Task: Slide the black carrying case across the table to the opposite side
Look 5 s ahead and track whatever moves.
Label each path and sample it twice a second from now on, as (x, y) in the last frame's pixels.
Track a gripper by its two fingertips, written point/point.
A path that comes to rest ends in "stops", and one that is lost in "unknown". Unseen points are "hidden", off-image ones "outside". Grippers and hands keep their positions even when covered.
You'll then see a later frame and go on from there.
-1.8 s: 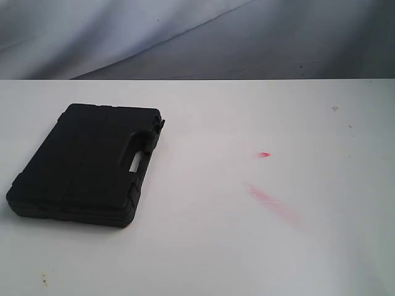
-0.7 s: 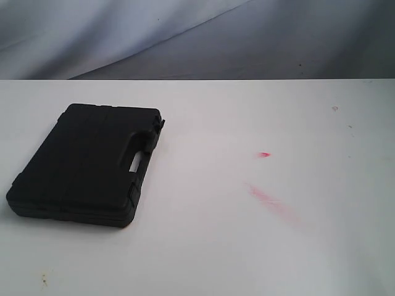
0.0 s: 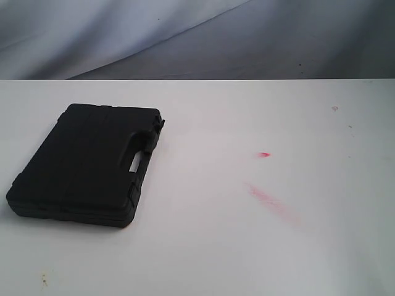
robot's left gripper: outside outside outside outside outside outside outside outside outside outside (46, 85)/(54, 86)

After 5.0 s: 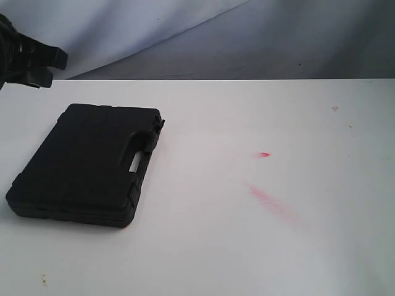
black carrying case: (87, 165) (87, 165) (87, 165) (87, 165) (87, 165) (87, 165) (87, 165) (87, 165) (88, 165) (114, 170) (152, 164)
robot's left gripper: (46, 85)/(54, 86) (55, 115)/(63, 116) (89, 104)/(97, 106) (120, 136)/(127, 136) (153, 131)/(160, 131) (138, 155)/(164, 156) (142, 161)/(165, 162) (144, 172)/(165, 174) (148, 172)/(156, 172) (173, 175)/(181, 174) (217, 160)/(225, 159)

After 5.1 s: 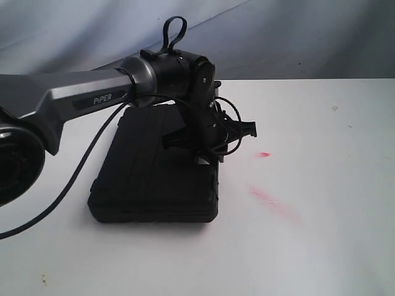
black carrying case: (160, 163) (165, 165) (170, 168) stops
robot's left gripper: (219, 164)/(227, 163) (226, 175)/(235, 173) (235, 176)/(243, 175) (236, 177)/(244, 176) (232, 178)/(253, 175) (228, 156)/(250, 155) (220, 134)/(234, 134) (209, 75)/(209, 75) (225, 35)/(225, 35) (112, 8)/(112, 8) outside

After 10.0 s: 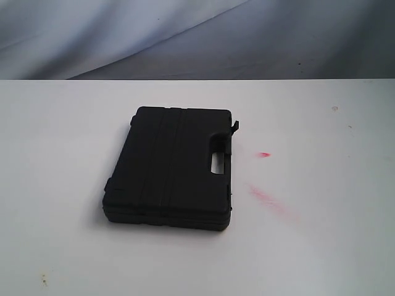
robot's right gripper: outside outside outside outside outside (307, 46)/(307, 46) (277, 96)/(277, 96) (242, 141)/(242, 141) (214, 165)/(214, 165) (203, 135)/(205, 135) (188, 146)/(218, 144)

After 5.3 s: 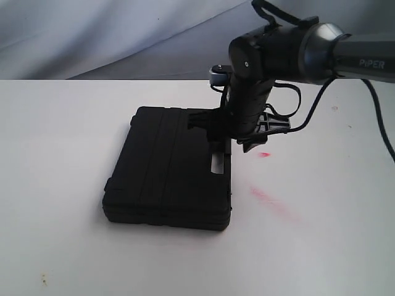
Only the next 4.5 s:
black carrying case: (172, 168) (172, 168) (172, 168) (172, 168) (194, 171) (246, 178) (275, 177) (283, 177) (288, 177) (293, 176)
robot's right gripper: (186, 158)/(216, 157) (186, 174)/(213, 172) (194, 174)/(208, 174) (197, 176)/(205, 176) (212, 174)/(220, 174) (271, 178)/(279, 178) (296, 174)/(304, 173) (305, 172)/(312, 170) (311, 171)/(318, 170) (314, 170)/(322, 169)

